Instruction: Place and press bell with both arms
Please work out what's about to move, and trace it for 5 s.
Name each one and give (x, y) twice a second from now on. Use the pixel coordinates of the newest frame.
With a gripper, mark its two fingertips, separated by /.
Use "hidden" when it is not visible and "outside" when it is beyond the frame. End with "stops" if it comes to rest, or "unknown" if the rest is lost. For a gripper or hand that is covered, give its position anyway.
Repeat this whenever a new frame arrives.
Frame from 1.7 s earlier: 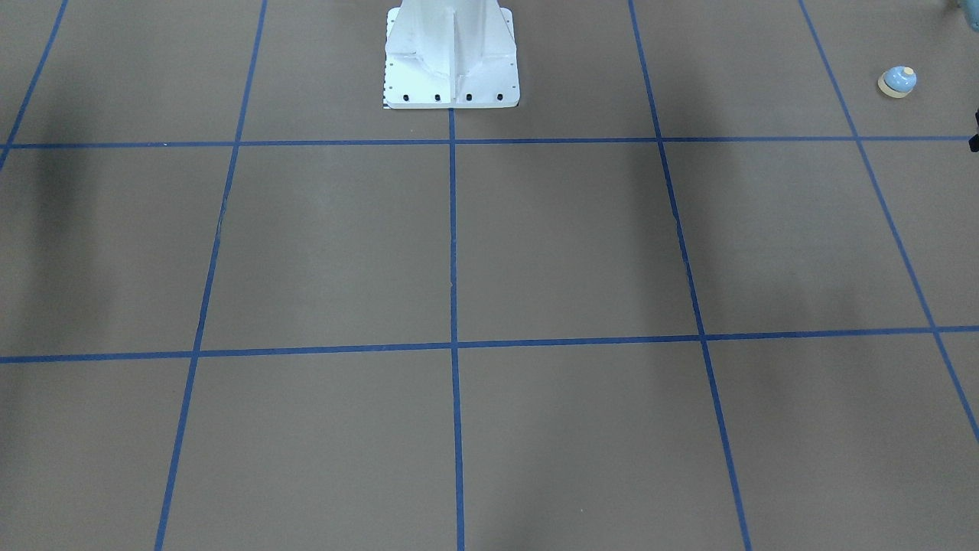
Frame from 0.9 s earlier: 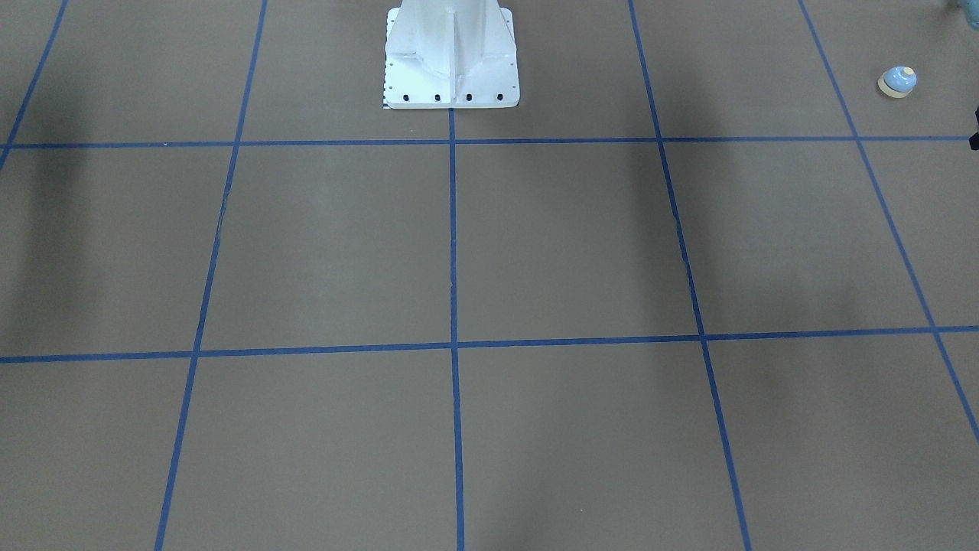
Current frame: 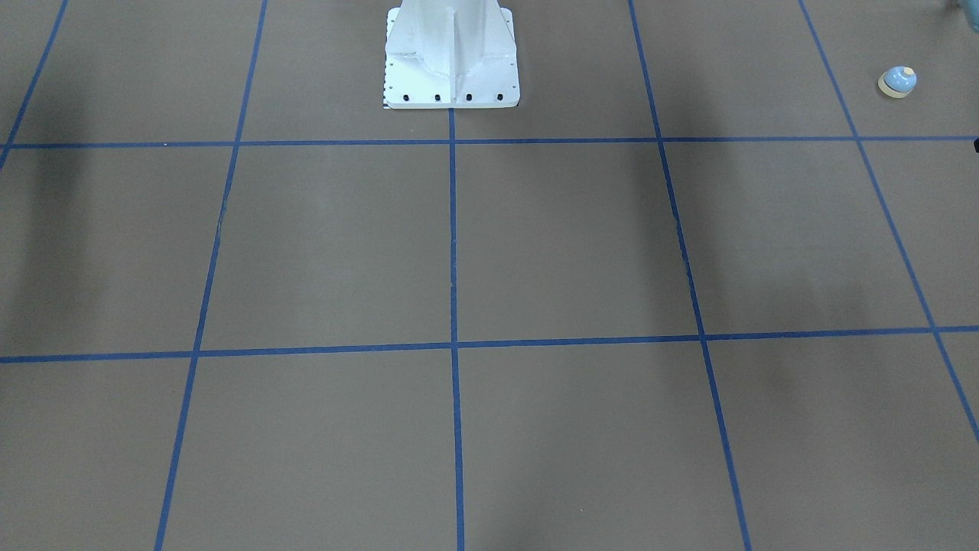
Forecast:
robot's left gripper: outside outside/(963, 151) outside/(952, 138) (971, 82)/(933, 88) (948, 62)/(916, 68) (946, 72)/(917, 81) (935, 86)/(903, 96) (930, 83)/(895, 89) (928, 80)/(894, 85) stops

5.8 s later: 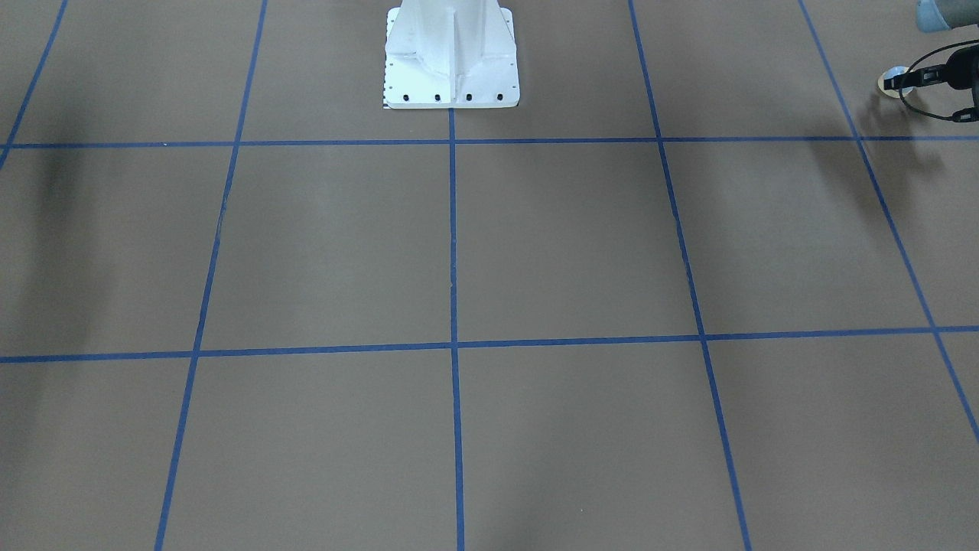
small blue bell with cream base: (896, 83) (896, 83) (896, 83) (896, 83) (895, 83) (894, 83) (882, 93) (864, 111) (841, 129) (749, 173) (646, 210)
robot's left gripper: (924, 78)/(889, 83) (922, 80)/(887, 86) (921, 80)/(886, 85) (920, 80)/(886, 86) (916, 80)/(886, 85) (911, 81)/(887, 85) (901, 79)/(877, 81) (887, 87)/(862, 90) (860, 133)/(834, 135) (807, 184)/(775, 186) (652, 212)/(616, 215)

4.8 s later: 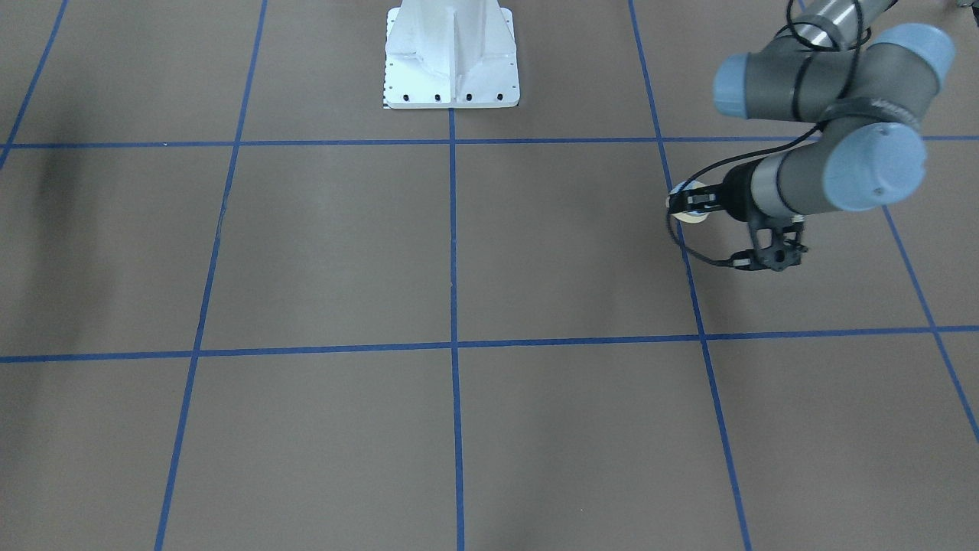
small blue bell with cream base: (690, 202) (565, 224) (477, 239) hidden hidden hidden (454, 254) stops
robot's left gripper: (712, 202)/(677, 205) (557, 224)/(519, 227) (488, 243)/(452, 246) (477, 245)/(441, 248) (477, 243)/(433, 247) (481, 250)/(428, 254) (535, 252)/(478, 253) (674, 261)/(620, 255) (794, 262)/(741, 250) (809, 258)/(755, 246) (810, 258)/(757, 246)
robot's right gripper: outside outside outside outside outside outside (96, 255)/(31, 277) (288, 256)/(227, 266) (402, 236)/(370, 239) (436, 249)/(436, 249) (449, 248)/(449, 248)

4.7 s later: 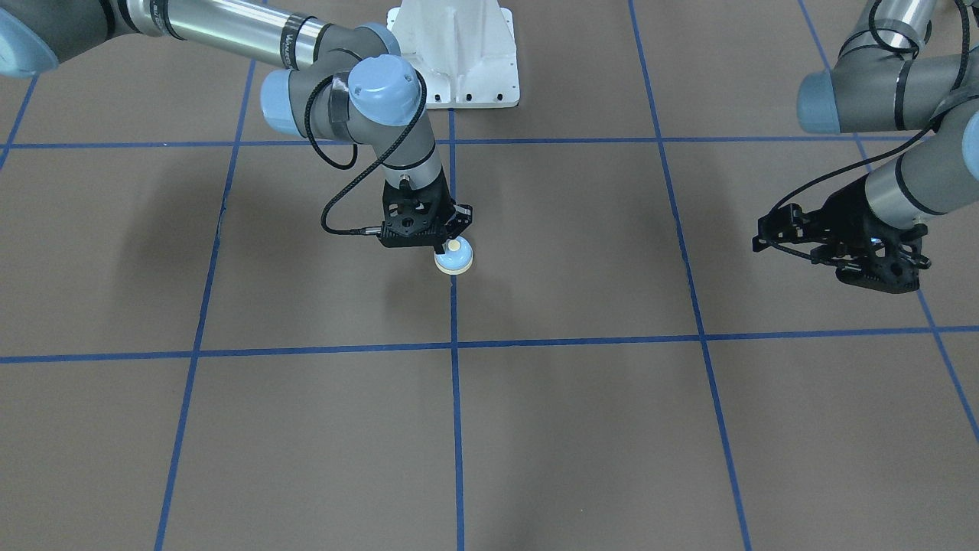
robot's left gripper: (810, 258)/(756, 246) (811, 258)/(757, 246) (811, 258)/(757, 246) (811, 258)/(757, 246) (847, 258)/(792, 247) (965, 245)/(905, 231) outside/(967, 203) outside outside outside outside
robot's right gripper: (442, 249)/(442, 249) (449, 250)/(449, 250) (452, 249)/(452, 249) (426, 246)/(426, 246) (268, 256)/(267, 256) (34, 256)/(1, 262) outside outside outside outside outside

